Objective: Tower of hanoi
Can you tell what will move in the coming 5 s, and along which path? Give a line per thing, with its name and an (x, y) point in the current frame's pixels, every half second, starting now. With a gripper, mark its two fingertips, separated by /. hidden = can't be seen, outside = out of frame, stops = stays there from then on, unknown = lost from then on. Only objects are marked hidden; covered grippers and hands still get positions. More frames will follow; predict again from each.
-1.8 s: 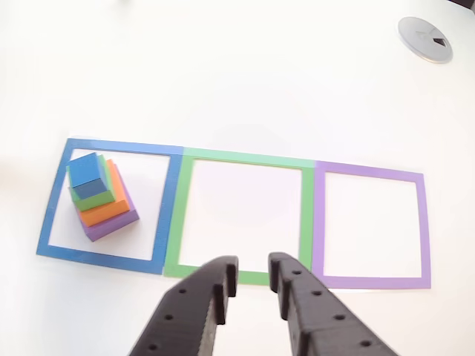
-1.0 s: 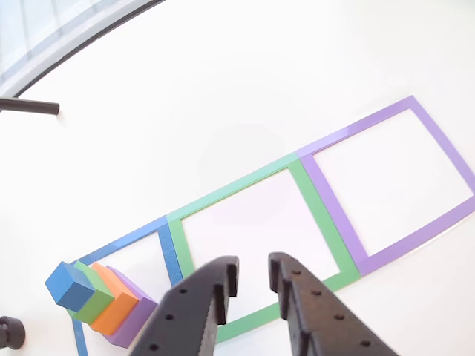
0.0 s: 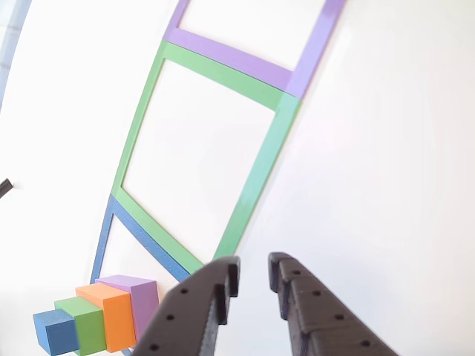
green block: (80, 326) hidden hidden hidden hidden (18, 354) stops
orange block: (106, 317) (85, 338) (72, 355) (60, 355) (60, 355) (48, 346) (44, 340) stops
large purple block: (130, 309) (109, 330) (96, 349) (83, 349) (83, 349) (74, 337) (70, 331) stops

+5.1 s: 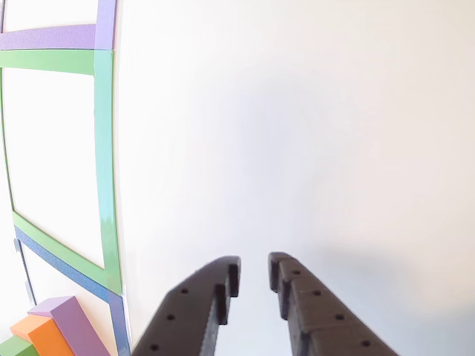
large purple block: (70, 329) (70, 329) (70, 329) (70, 329) (70, 329) hidden hidden (13, 1) stops

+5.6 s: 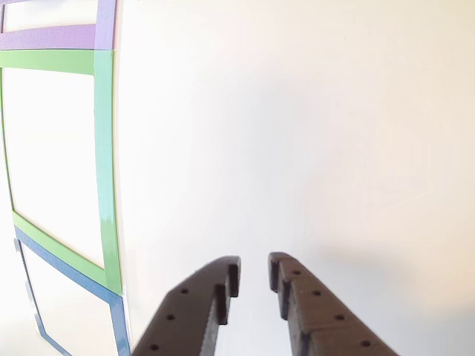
small blue cube: hidden hidden hidden hidden (289, 55) (316, 227) (241, 255) (216, 245) (193, 268) (169, 291) (183, 304)
green block: hidden hidden hidden hidden (301, 73) (309, 238) (232, 264) (207, 256) (185, 281) (163, 307) (173, 322)
orange block: hidden hidden hidden hidden (318, 86) (311, 251) (233, 274) (209, 268) (190, 296) (170, 325) (180, 342)
large purple block: (13, 1) (13, 1) hidden hidden (328, 101) (308, 260) (230, 283) (207, 278) (189, 307) (171, 336) (179, 351)
black robot gripper: (235, 258)/(275, 254) (235, 258)/(275, 254) (235, 258)/(275, 254) (235, 258)/(275, 254) (235, 258)/(275, 254) (235, 258)/(275, 254) (213, 258)/(275, 254) (123, 259)/(275, 254) (83, 264)/(275, 254) (44, 270)/(275, 254) (36, 271)/(275, 254)

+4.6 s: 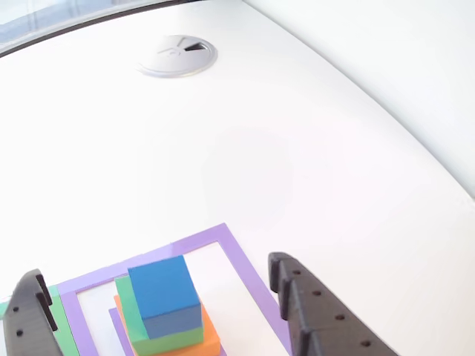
small blue cube: (165, 296) (187, 306) (205, 292) (232, 286) stops
green block: (158, 312) (177, 325) (191, 312) (215, 308) (230, 299) (246, 290) (262, 282) (296, 239) (333, 210) (368, 233) hidden
orange block: (166, 331) (183, 345) (197, 334) (217, 326) (231, 316) (245, 307) (260, 297) (292, 250) (326, 218) (368, 239) (416, 228)
large purple block: (168, 342) (182, 354) (191, 346) (212, 341) (226, 330) (241, 318) (256, 307) (286, 258) (317, 224) (356, 248) (404, 254)
black robot gripper: (36, 271)/(275, 254) (36, 271)/(275, 254) (50, 268)/(275, 254) (86, 261)/(275, 254) (120, 259)/(276, 254) (153, 258)/(277, 254) (187, 256)/(278, 254) stops

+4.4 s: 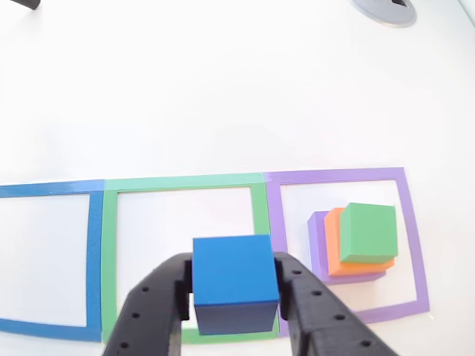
small blue cube: (235, 284) (235, 284) (235, 284) (231, 287) (213, 298) (212, 281) (178, 214) (141, 197) (93, 273) (63, 333) hidden
green block: (368, 233) hidden hidden hidden hidden (427, 237) (327, 176) (279, 144) (252, 200) (231, 273) (214, 312)
orange block: (358, 241) (406, 230) (454, 219) (471, 218) (458, 243) (408, 252) (321, 187) (276, 156) (251, 215) (232, 290) (217, 331)
large purple block: (347, 247) (395, 253) (442, 259) (459, 264) (443, 270) (389, 262) (312, 195) (270, 166) (245, 227) (225, 302) (208, 342)
black robot gripper: (187, 255)/(278, 254) (187, 255)/(278, 254) (187, 255)/(278, 254) (173, 256)/(277, 254) (133, 257)/(275, 254) (208, 256)/(275, 254) (232, 258)/(275, 254) (232, 258)/(275, 254) (132, 262)/(275, 254) (47, 268)/(275, 254) (32, 272)/(275, 254)

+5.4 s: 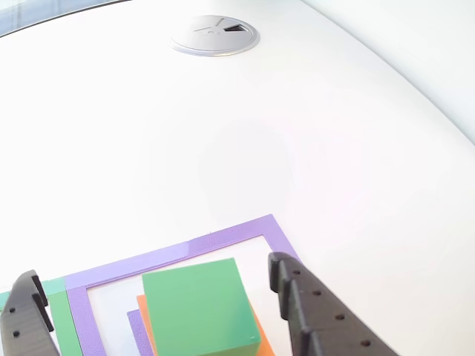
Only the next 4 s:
small blue cube: hidden hidden hidden hidden hidden hidden (152, 263) (225, 229) (297, 225)
green block: (200, 311) (200, 308) (202, 293) (222, 268) stops
orange block: (206, 334) (206, 332) (207, 319) (226, 300) (249, 295) (279, 262) (308, 228) (364, 218) (419, 240)
large purple block: (196, 345) (194, 345) (197, 335) (219, 323) (241, 317) (270, 277) (299, 237) (354, 223) (405, 244)
black robot gripper: (32, 272)/(275, 254) (32, 272)/(275, 254) (46, 268)/(275, 254) (108, 257)/(279, 254) (156, 255)/(280, 254) stops

